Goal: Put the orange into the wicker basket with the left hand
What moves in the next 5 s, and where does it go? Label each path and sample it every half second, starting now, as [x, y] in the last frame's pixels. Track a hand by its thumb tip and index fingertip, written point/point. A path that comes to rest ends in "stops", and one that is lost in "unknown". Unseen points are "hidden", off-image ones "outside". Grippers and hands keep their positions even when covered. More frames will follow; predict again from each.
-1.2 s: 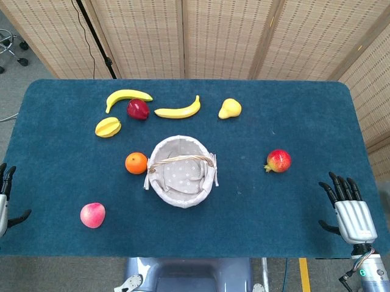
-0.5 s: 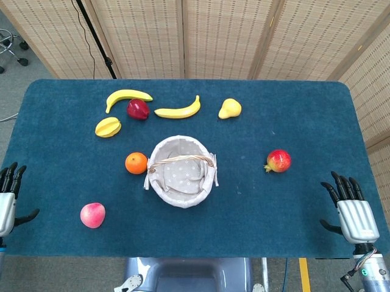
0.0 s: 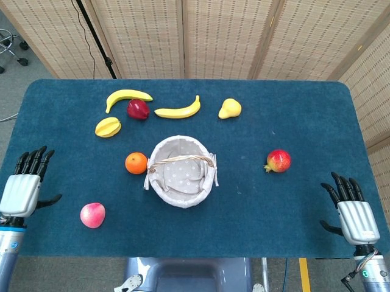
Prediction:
orange: [136, 163] [136, 163] [136, 163] [136, 164] [127, 165] [113, 166] [113, 168] [132, 175] [145, 180] [161, 177] [176, 169]
left robot hand: [61, 195]/[53, 151] [101, 188]/[103, 146] [118, 180]/[120, 141] [138, 182]/[144, 150] [131, 180]/[135, 159] [119, 178]/[119, 158] [119, 182]/[119, 161] [137, 190]/[139, 168] [149, 195]/[154, 174] [155, 196]/[166, 168] [140, 197]/[152, 157]
right robot hand: [321, 221]/[322, 184] [324, 221]/[326, 184] [324, 223]/[327, 185] [325, 224]/[327, 186] [327, 223]/[330, 185] [327, 223]/[331, 185] [330, 222]/[334, 183] [337, 219]/[344, 181] [341, 218]/[349, 180] stops

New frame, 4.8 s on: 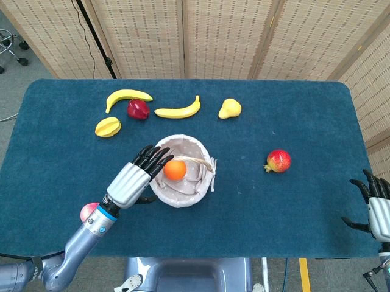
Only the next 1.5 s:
left robot hand: [156, 196]/[173, 156] [116, 198]/[122, 157] [76, 200]/[70, 158] [35, 201]/[19, 159]
right robot hand: [342, 218]/[350, 181] [339, 218]/[345, 181] [335, 219]/[340, 182] [331, 220]/[335, 182]

